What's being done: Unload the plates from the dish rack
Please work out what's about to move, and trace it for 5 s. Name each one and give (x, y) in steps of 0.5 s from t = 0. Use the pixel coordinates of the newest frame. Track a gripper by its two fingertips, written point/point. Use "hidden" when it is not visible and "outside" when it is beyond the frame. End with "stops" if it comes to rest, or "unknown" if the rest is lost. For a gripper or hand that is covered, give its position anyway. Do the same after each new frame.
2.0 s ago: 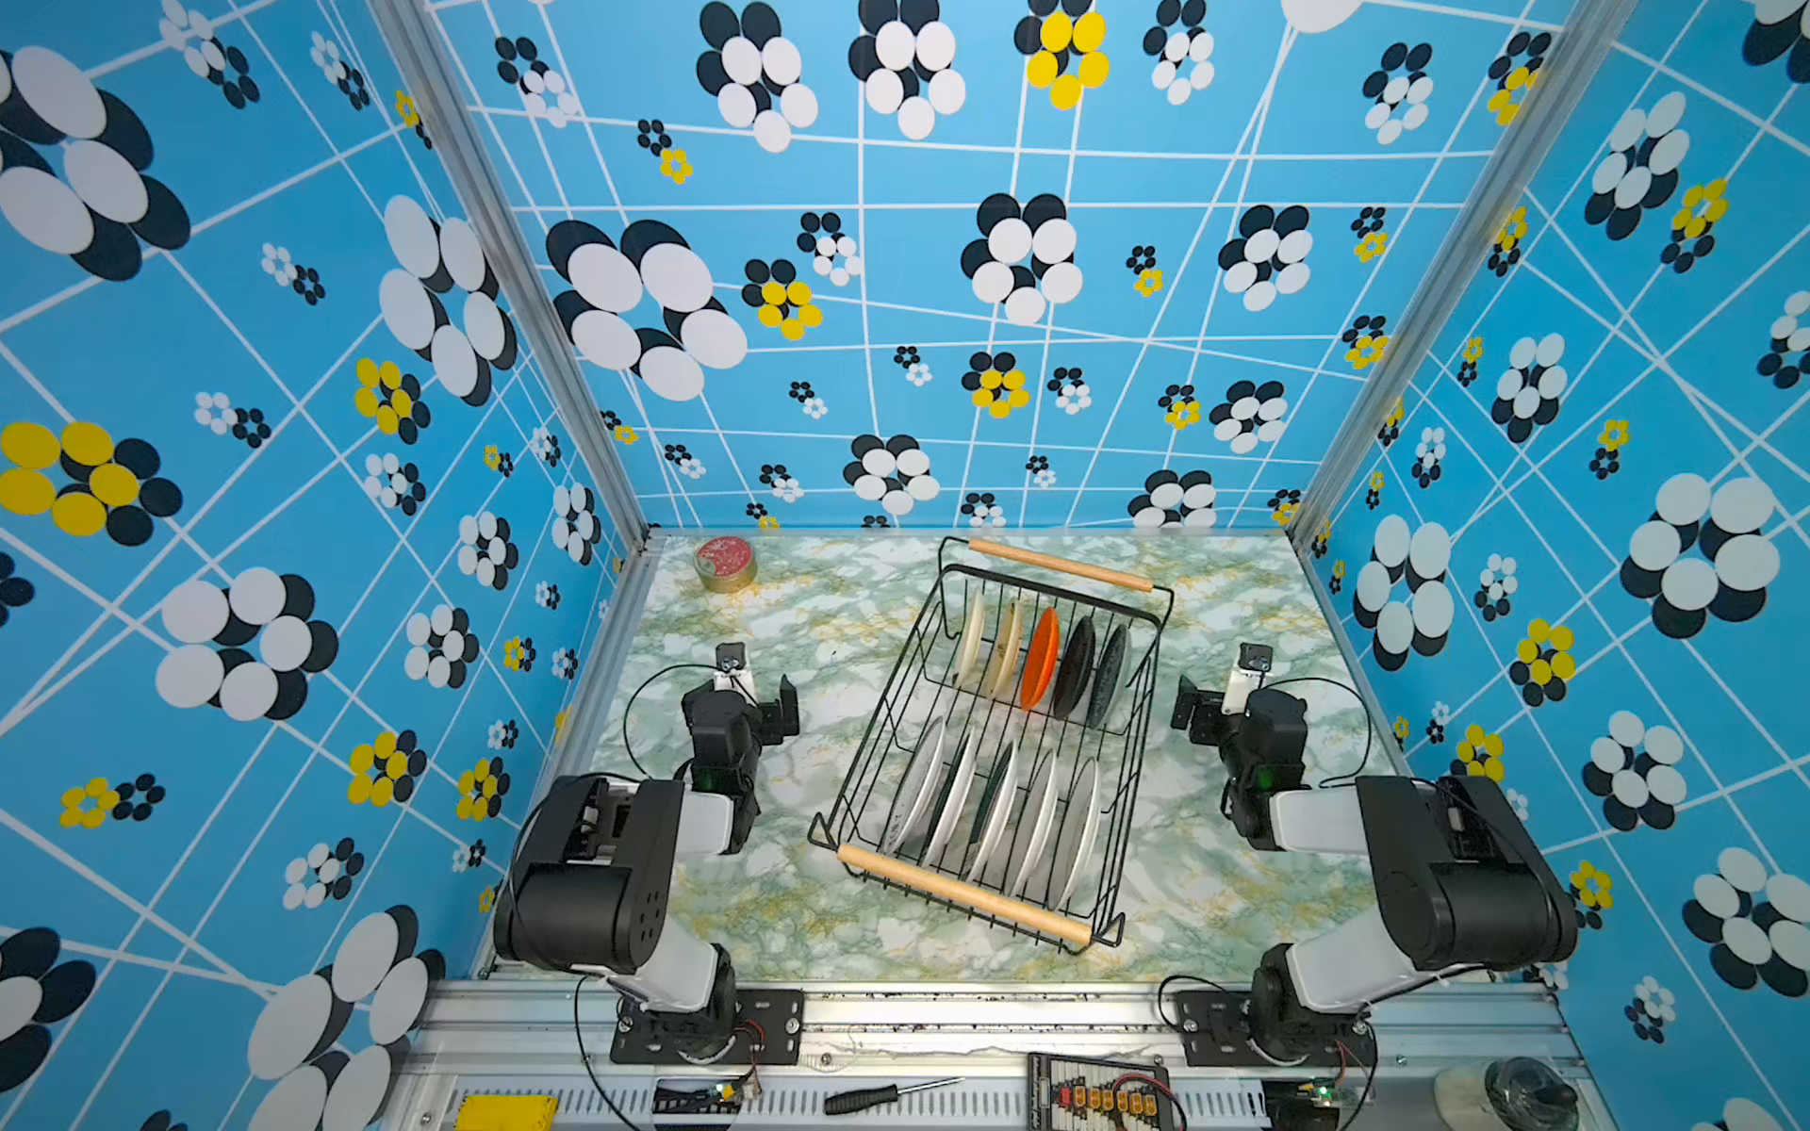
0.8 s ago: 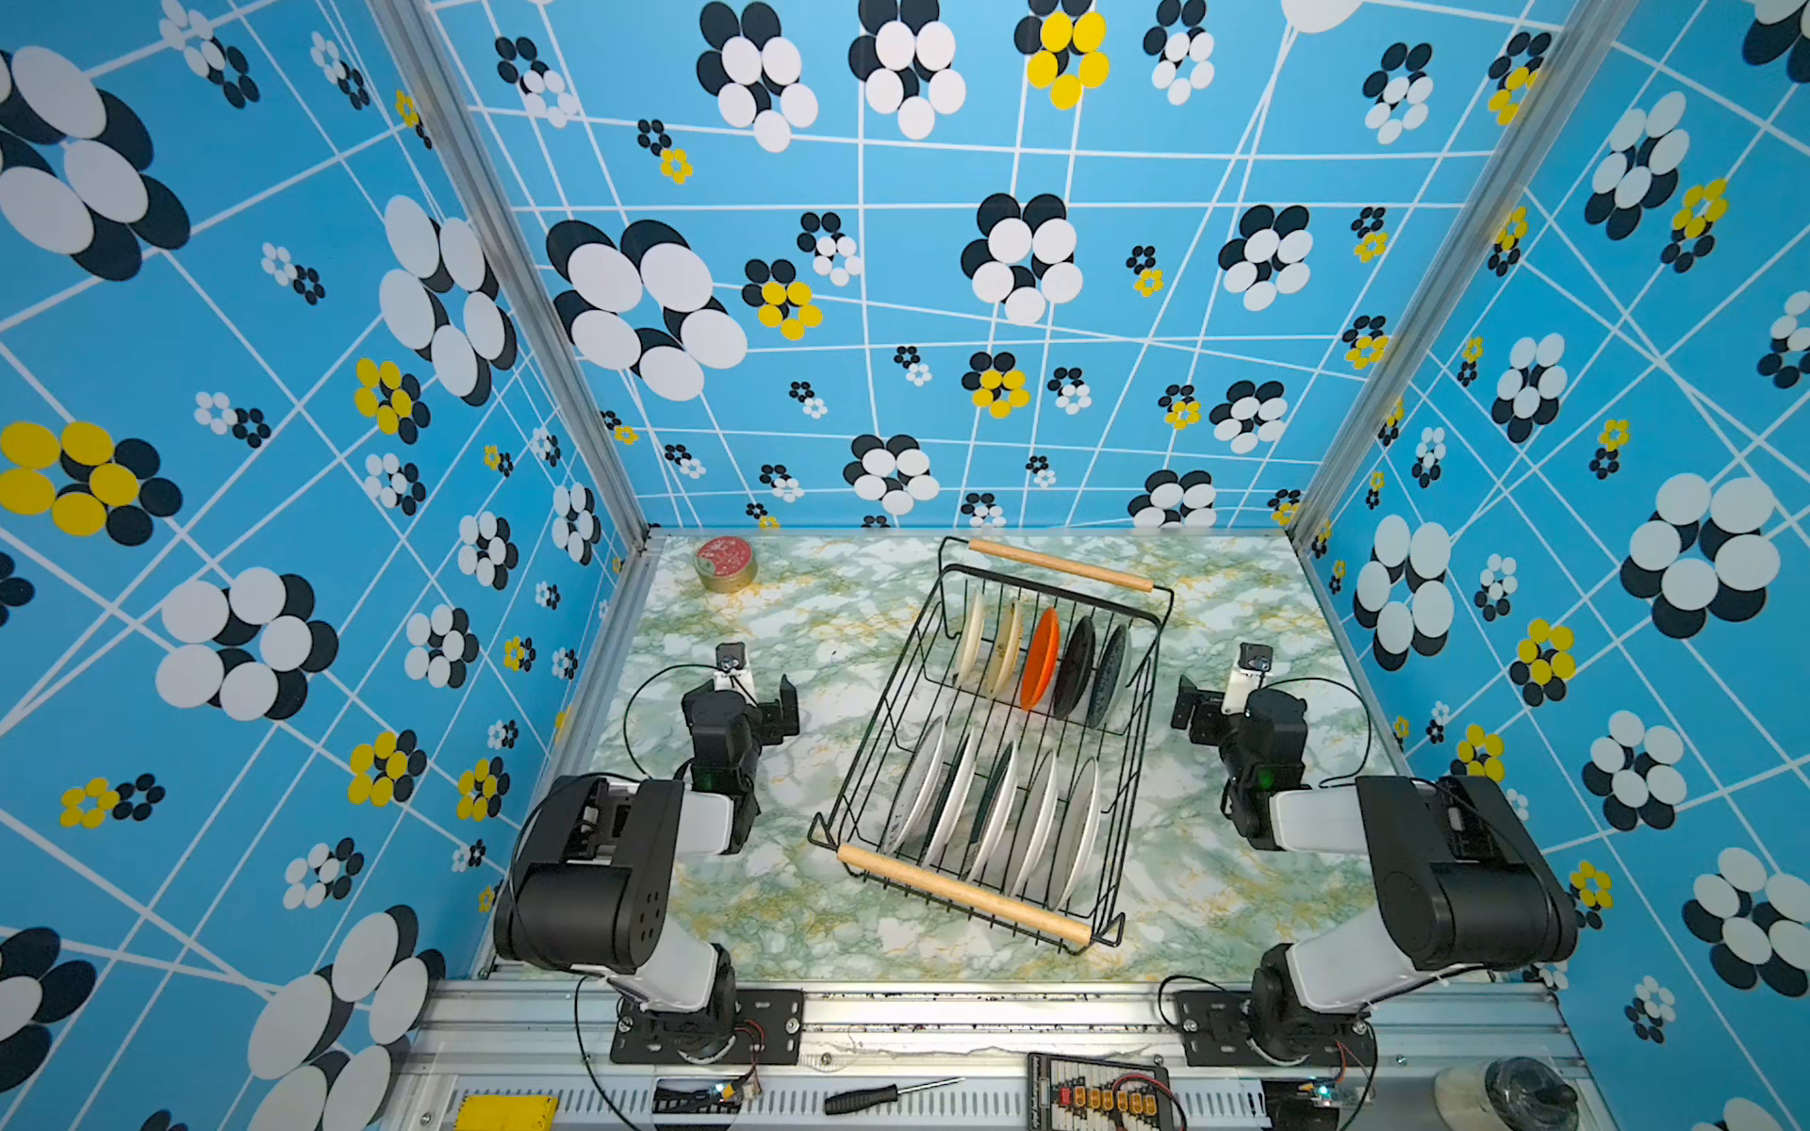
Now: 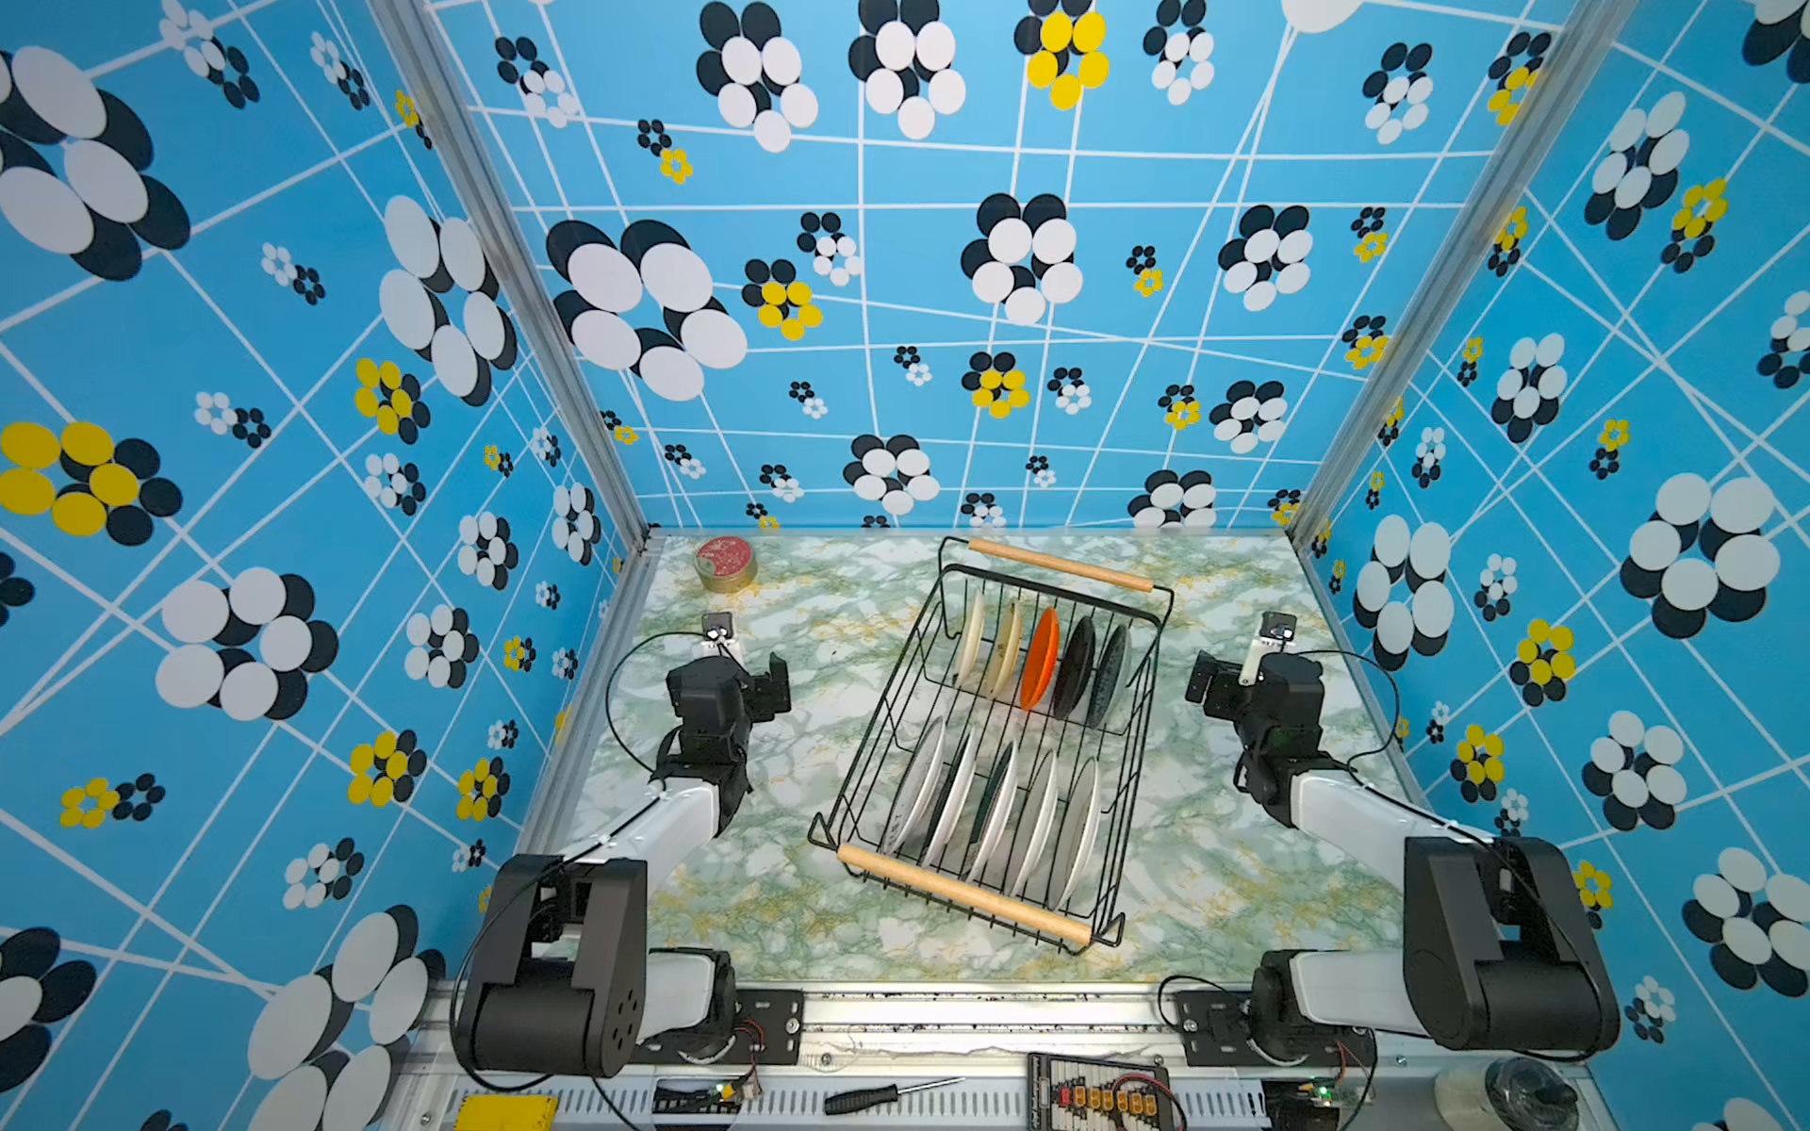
black wire dish rack: (1001, 744) (1001, 744) (1001, 744) (1001, 744) (1000, 742) (982, 724) (965, 707) stops
white plate with dark green rim: (953, 795) (953, 795) (953, 795) (953, 795) (953, 794) (944, 782) (930, 767) stops
robot's left gripper: (698, 656)/(769, 650) (698, 659)/(769, 639) (766, 713)/(834, 690) (801, 720)/(867, 697) (817, 707)/(882, 685) (804, 684)/(867, 659) (770, 610)/(838, 595) (775, 543)/(842, 553) (814, 519)/(869, 538) (830, 518)/(875, 538) (839, 518)/(872, 534)
robot's right gripper: (1202, 655)/(1274, 669) (1203, 649)/(1274, 671) (1161, 645)/(1220, 675) (1150, 629)/(1205, 665) (1107, 604)/(1159, 640) (1058, 580)/(1107, 614) (990, 542)/(1035, 567) (974, 560)/(1021, 581) (1011, 557)/(1066, 575) (1059, 602)/(1120, 621) (1082, 655)/(1145, 675)

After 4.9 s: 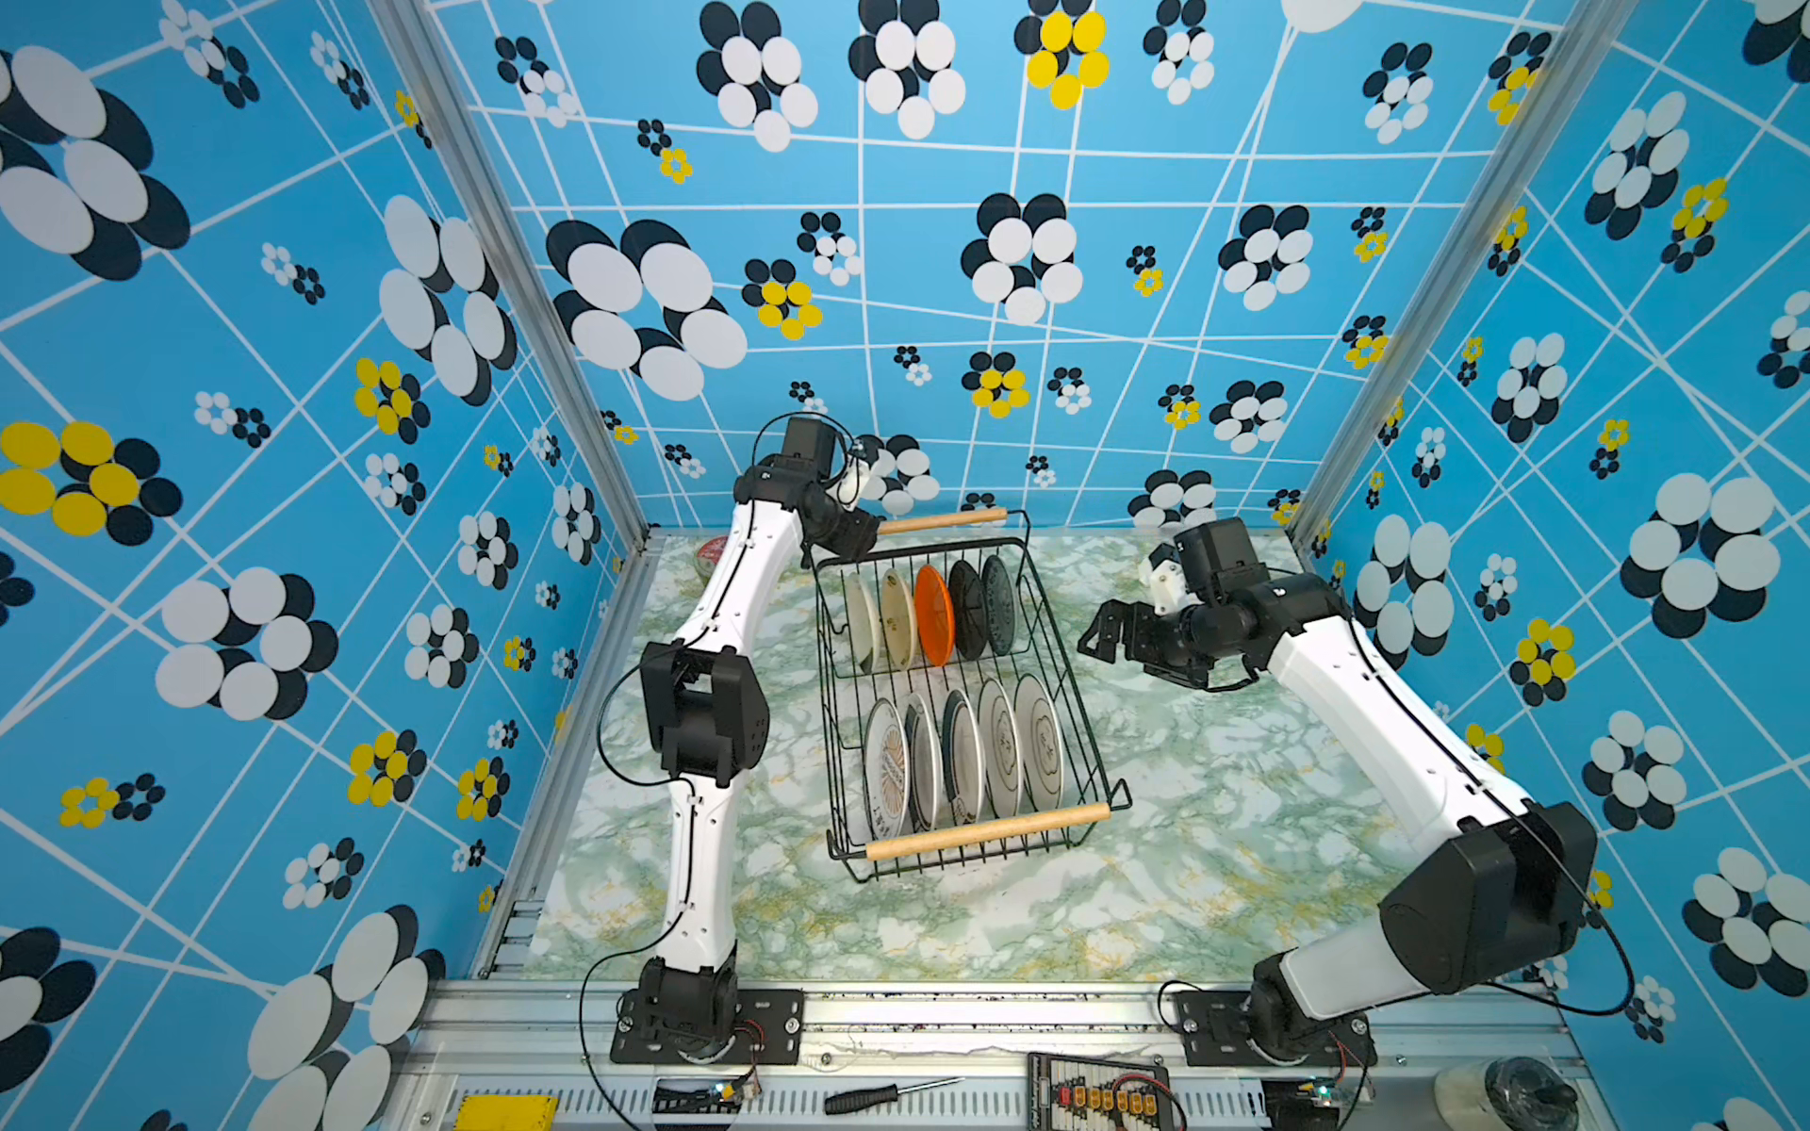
black wire dish rack: (953, 698) (958, 693) (971, 680) (978, 661) (978, 647) (970, 633) (952, 616) (936, 601) stops
white plate with orange sunburst: (885, 766) (900, 765) (929, 759) (975, 746) (1006, 726) (1015, 707) (1005, 683) (994, 664) stops
white plate with dark green rim: (922, 761) (936, 756) (964, 745) (1002, 724) (1019, 701) (1024, 681) (1010, 658) (995, 639) stops
robot's left gripper: (838, 517)/(873, 534) (838, 521)/(864, 536) (826, 528)/(851, 539) (804, 553)/(828, 557) (788, 585)/(809, 583) (782, 601)/(800, 595) (767, 599)/(783, 592) (754, 613)/(774, 604) (733, 624)/(776, 607) (714, 607)/(767, 594) (696, 588)/(770, 577)
robot's right gripper: (1081, 646)/(1144, 667) (1090, 653)/(1152, 673) (1116, 661)/(1184, 682) (1154, 660)/(1226, 686) (1140, 670)/(1194, 692) (1118, 648)/(1156, 664) (1097, 619)/(1122, 627) (1085, 595)/(1101, 598) (1080, 592)/(1096, 593) (1057, 590)/(1094, 591) (1055, 567)/(1117, 572)

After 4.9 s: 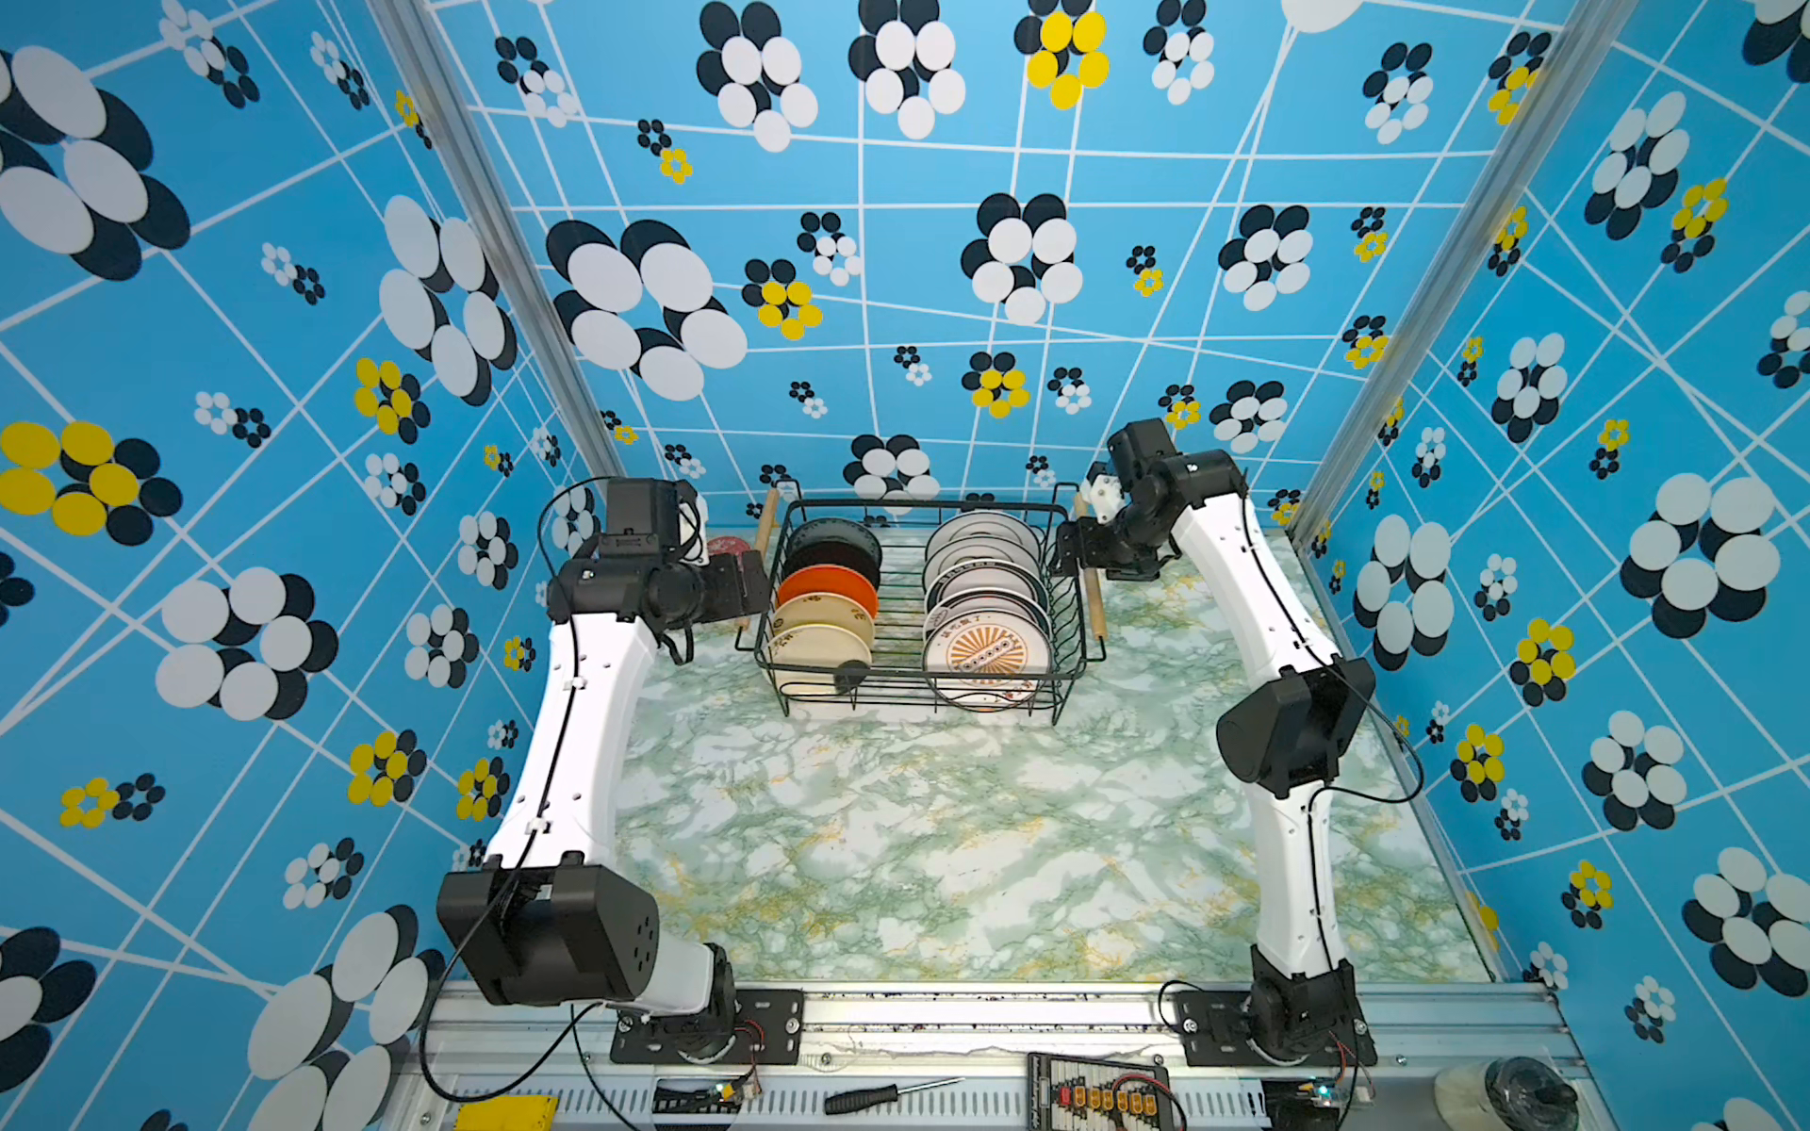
robot's left gripper: (692, 592)/(765, 578) (772, 579)/(847, 593) (888, 594)/(938, 640) (956, 580)/(989, 636) (974, 598)/(1001, 653) (970, 599)/(995, 651) (973, 612)/(987, 643) (971, 623)/(977, 637) (971, 630)/(973, 634) stops
robot's right gripper: (1054, 571)/(1108, 575) (1094, 563)/(1165, 566) (1148, 663)/(1225, 665) (1149, 688)/(1223, 689) (1136, 691)/(1208, 693) (1132, 693)/(1203, 694) (1136, 692)/(1209, 694) (1139, 700)/(1212, 702) stops

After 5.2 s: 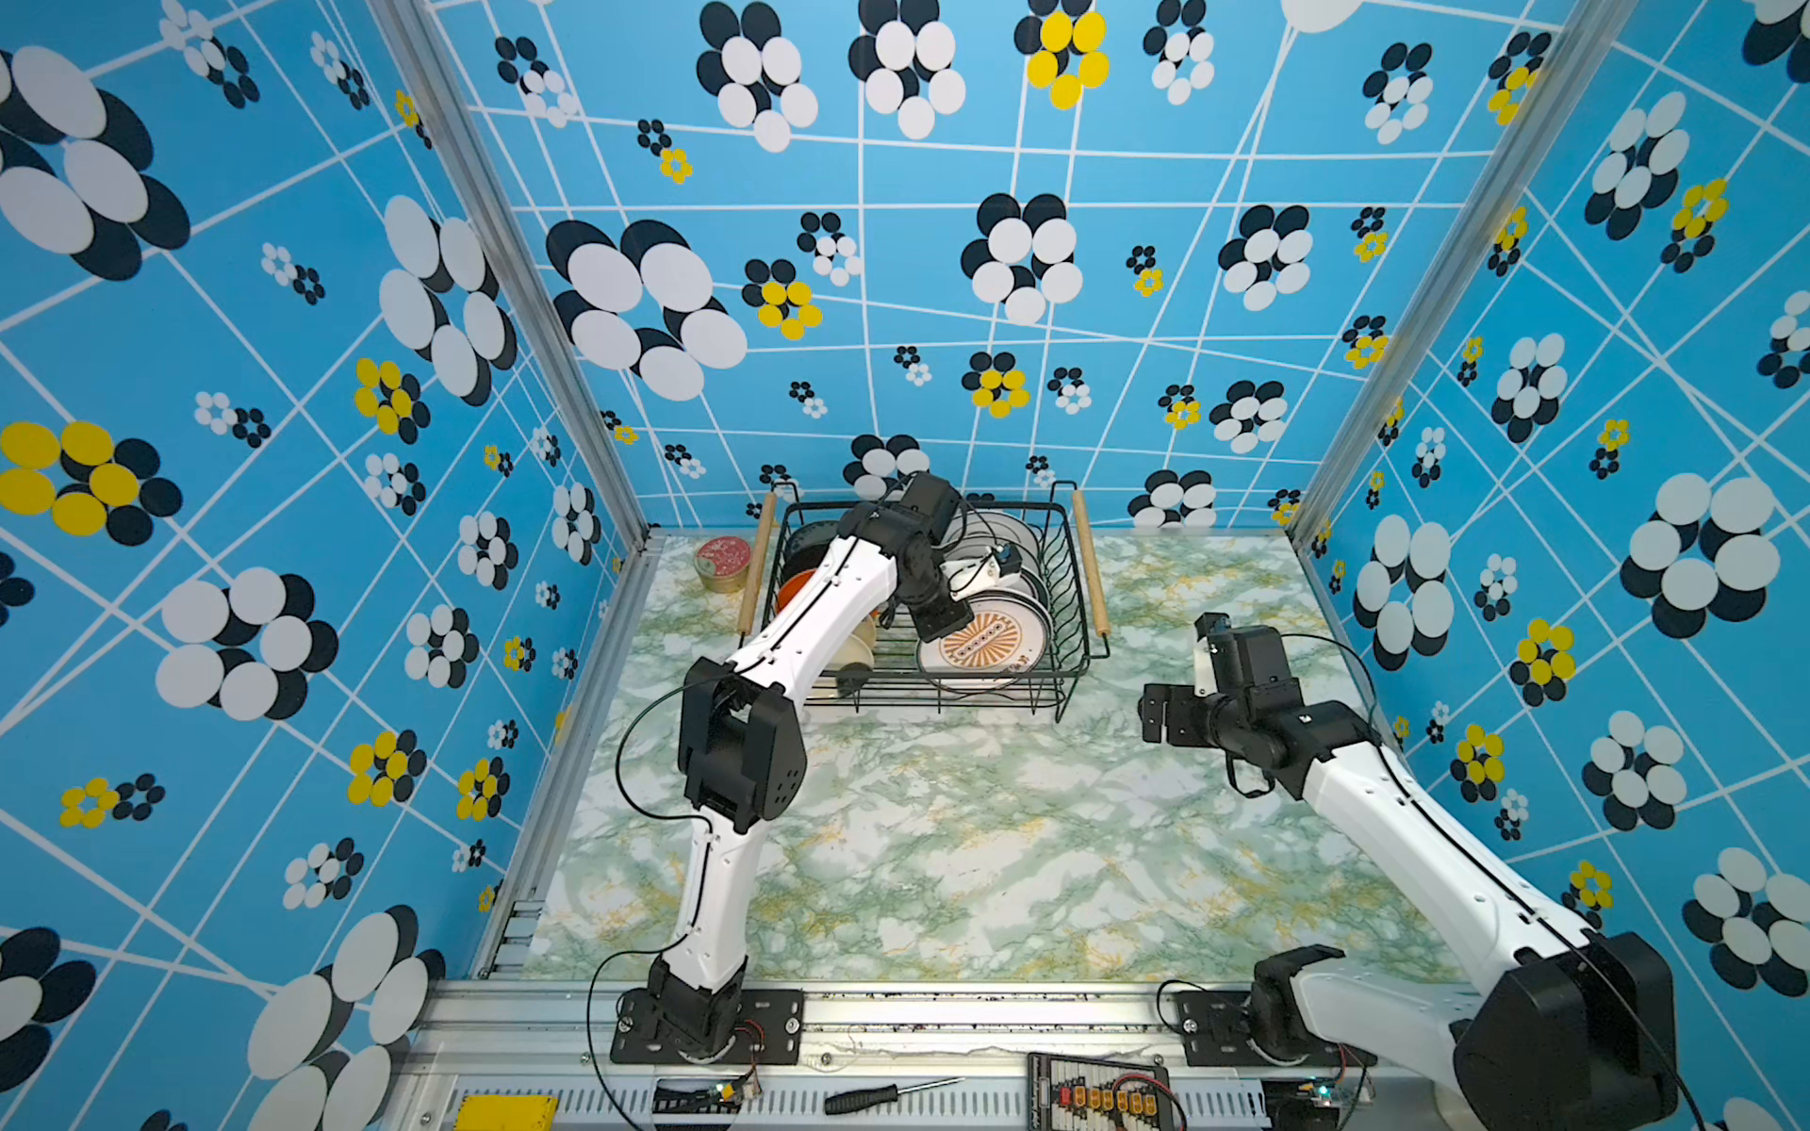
white plate with orange sunburst: (978, 642) (995, 616) (990, 571) (984, 601) (997, 608) (1008, 589) (1018, 585) (1020, 587) (1024, 599) (1128, 566) (1227, 622)
robot's left gripper: (962, 617)/(964, 621) (970, 593)/(972, 598) (954, 564)/(959, 566) (948, 611)/(952, 610) (960, 620)/(964, 618) (973, 610)/(976, 608) (988, 606)/(990, 603) (995, 604)/(997, 602) (979, 630)/(1016, 609) (910, 631)/(965, 616) (834, 652)/(904, 638)
robot's right gripper: (1142, 706)/(1215, 710) (1138, 672)/(1212, 676) (1103, 642)/(1161, 656) (1083, 607)/(1104, 637) (1062, 608)/(1077, 636) (1048, 604)/(1055, 627) (1045, 597)/(1047, 609) (1046, 595)/(1046, 599) (1042, 611)/(1043, 615) (1147, 580)/(1150, 584) (1244, 638)/(1247, 644)

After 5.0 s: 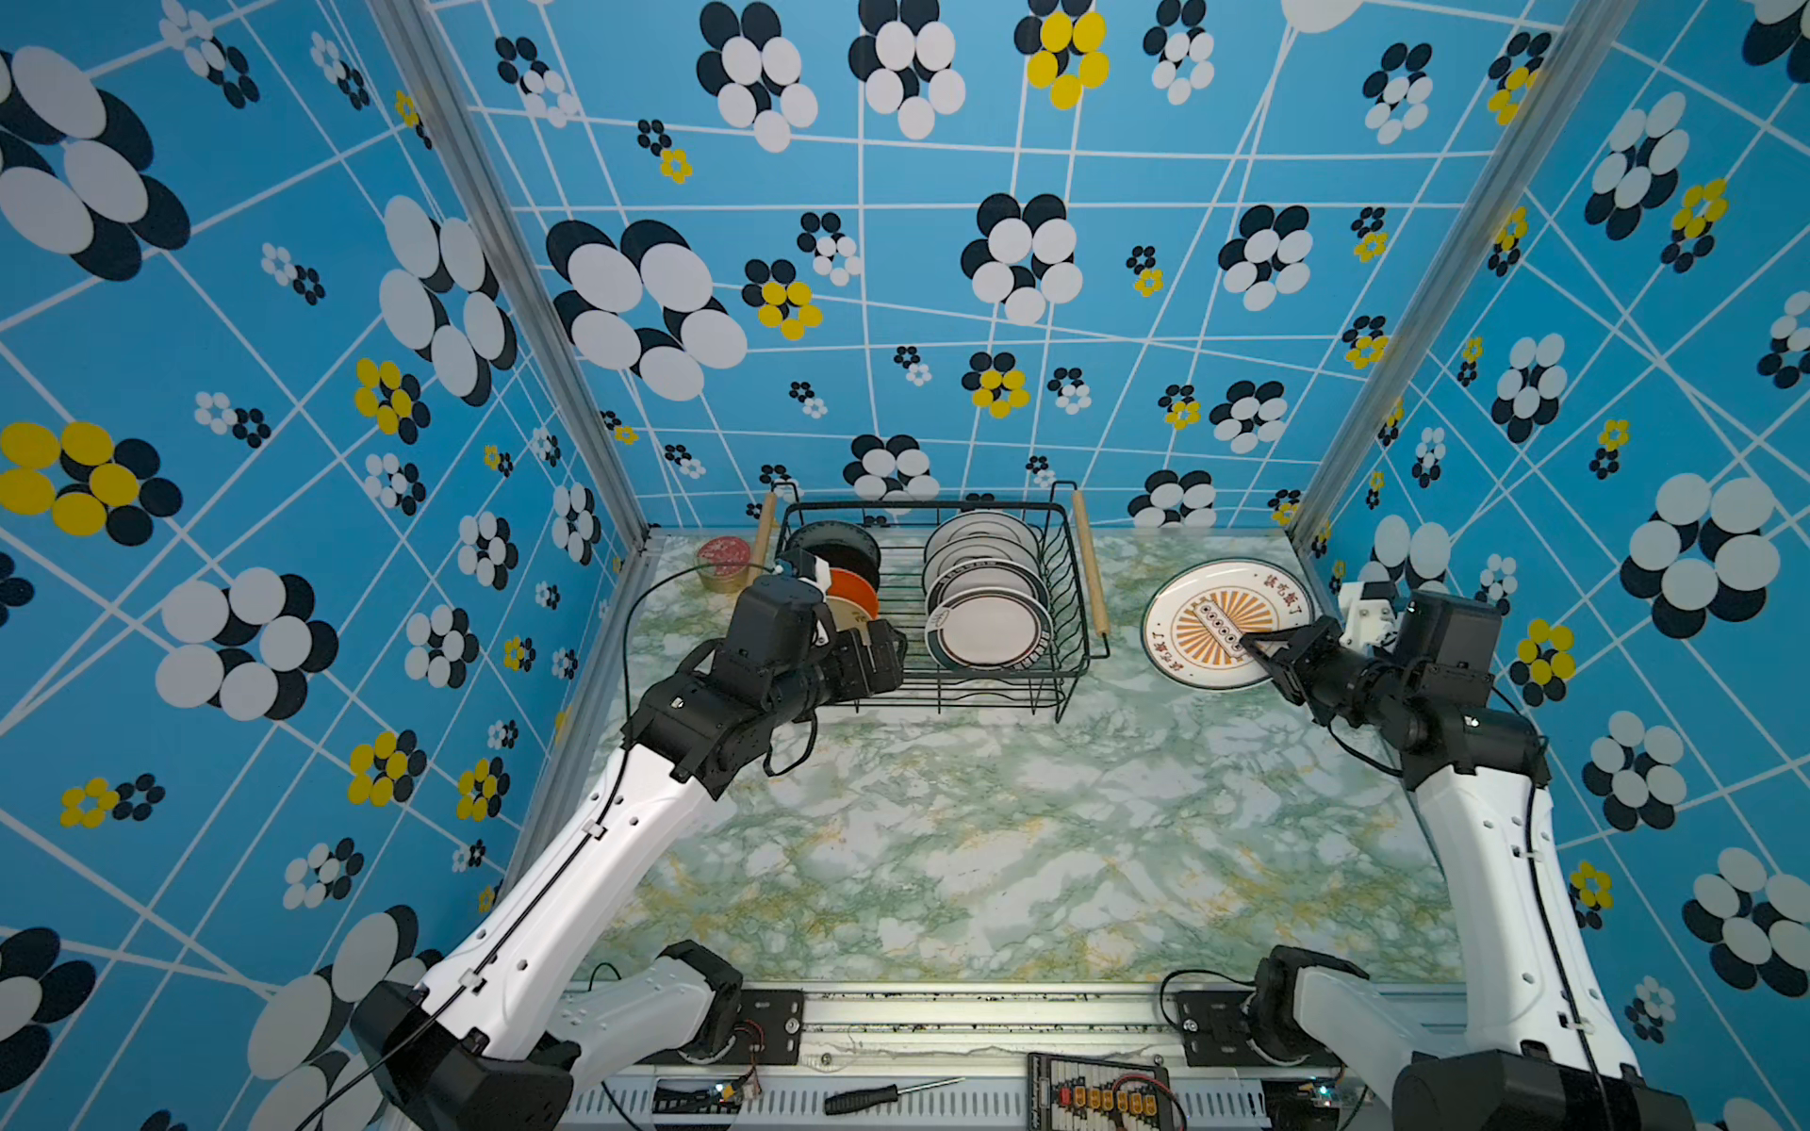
white plate with orange sunburst: (1227, 622) (1210, 696) (1194, 724) (1184, 741) (1180, 748) (1179, 755) stops
robot's left gripper: (834, 652)/(904, 638) (822, 654)/(897, 652) (821, 665)/(896, 666) (828, 671)/(901, 673) (827, 670)/(900, 673) (823, 666)/(895, 669) (824, 664)/(896, 669) (848, 635)/(918, 647) (899, 594)/(956, 636) (954, 566)/(987, 625) (972, 575)/(994, 635)
robot's right gripper: (1244, 638)/(1247, 644) (1226, 716)/(1230, 722) (1211, 741)/(1214, 747) (1203, 753)/(1206, 759) (1199, 762)/(1201, 768) (1194, 773)/(1202, 787) (1191, 775)/(1209, 806) (1184, 755)/(1219, 814) (1221, 780)/(1271, 843) (1248, 748)/(1305, 806) (1240, 736)/(1296, 792)

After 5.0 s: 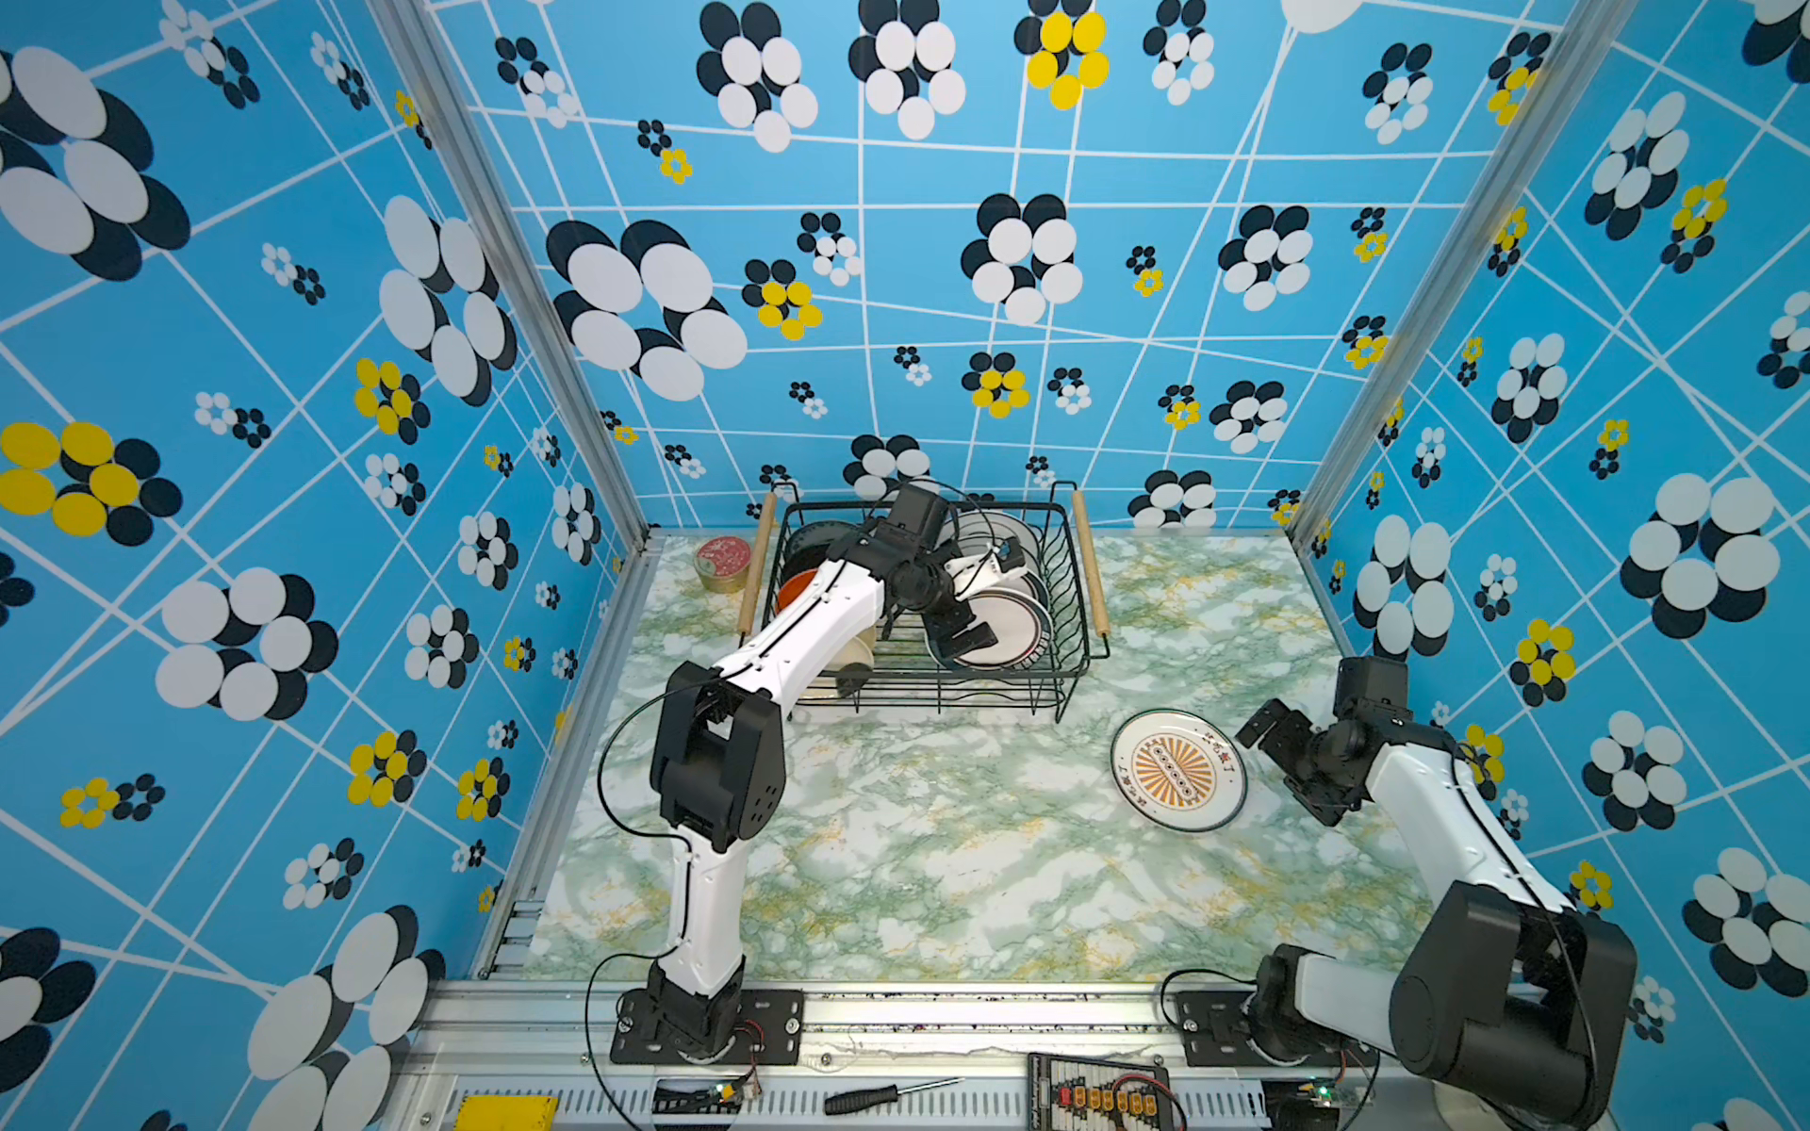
white plate with dark green rim: (987, 631) (987, 631) (987, 631) (987, 631) (987, 631) (978, 628) (981, 599) (984, 571) (986, 569) (998, 588) (1001, 588)
robot's left gripper: (972, 575)/(994, 635) (976, 581)/(994, 634) (980, 591)/(989, 620) (975, 603)/(978, 614) (974, 607)/(976, 613) (967, 603)/(969, 608) (962, 578)/(965, 584) (947, 535)/(953, 537) (951, 581)/(956, 579) (966, 600)/(970, 596) (975, 604)/(978, 600)
robot's right gripper: (1240, 736)/(1296, 792) (1238, 736)/(1293, 791) (1237, 736)/(1292, 791) (1240, 730)/(1295, 785) (1234, 729)/(1287, 784) (1232, 725)/(1284, 780) (1236, 694)/(1288, 747) (1219, 625)/(1251, 674) (1136, 573)/(1149, 610) (1066, 586)/(1075, 618) (1039, 594)/(1043, 612)

